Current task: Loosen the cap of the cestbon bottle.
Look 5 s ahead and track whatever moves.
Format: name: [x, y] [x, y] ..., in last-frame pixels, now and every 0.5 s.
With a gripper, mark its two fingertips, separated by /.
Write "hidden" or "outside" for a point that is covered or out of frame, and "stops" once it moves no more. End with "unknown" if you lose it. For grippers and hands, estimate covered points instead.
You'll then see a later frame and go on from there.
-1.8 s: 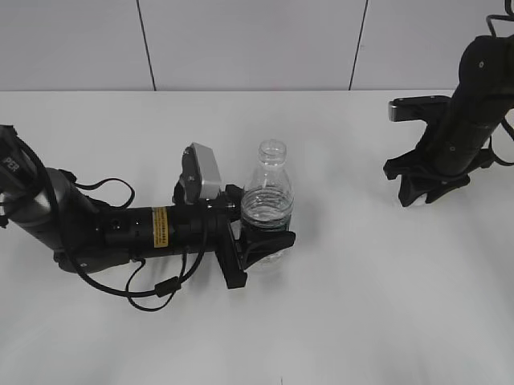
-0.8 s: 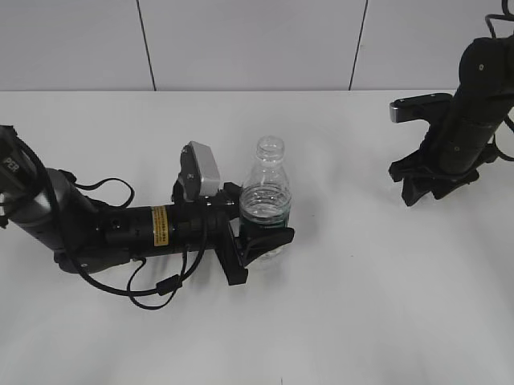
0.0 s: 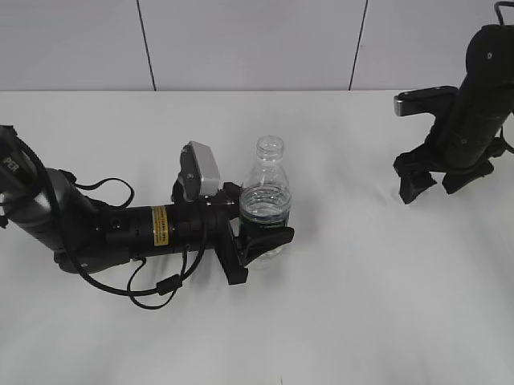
robot's left gripper: [281, 207]/[291, 230] [278, 204]/[293, 232] [279, 193]/[295, 222] [283, 141]/[301, 170] [284, 55]/[305, 84] outside outside outside/[27, 43] outside outside outside
robot's right gripper: [408, 200]/[444, 190] [409, 198]/[445, 188] [409, 199]/[445, 188] [409, 199]/[445, 188] [410, 200]/[446, 189] [418, 185]/[455, 175] [432, 163]/[473, 152] [438, 173]/[479, 161] [439, 175]/[480, 163] [456, 164]/[500, 152] [462, 164]/[506, 153]

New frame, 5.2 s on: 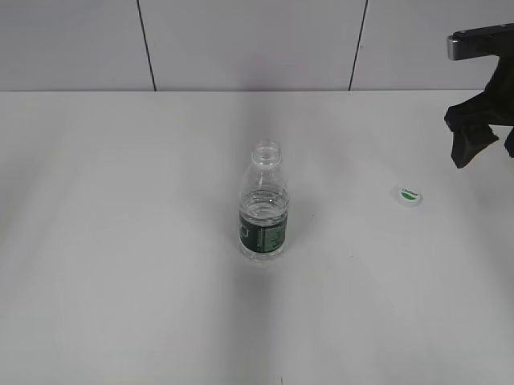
robot's right gripper: [462, 164]/[506, 153] [462, 161]/[507, 150] [482, 114]/outside [496, 92]/outside [497, 91]/outside outside outside outside stops

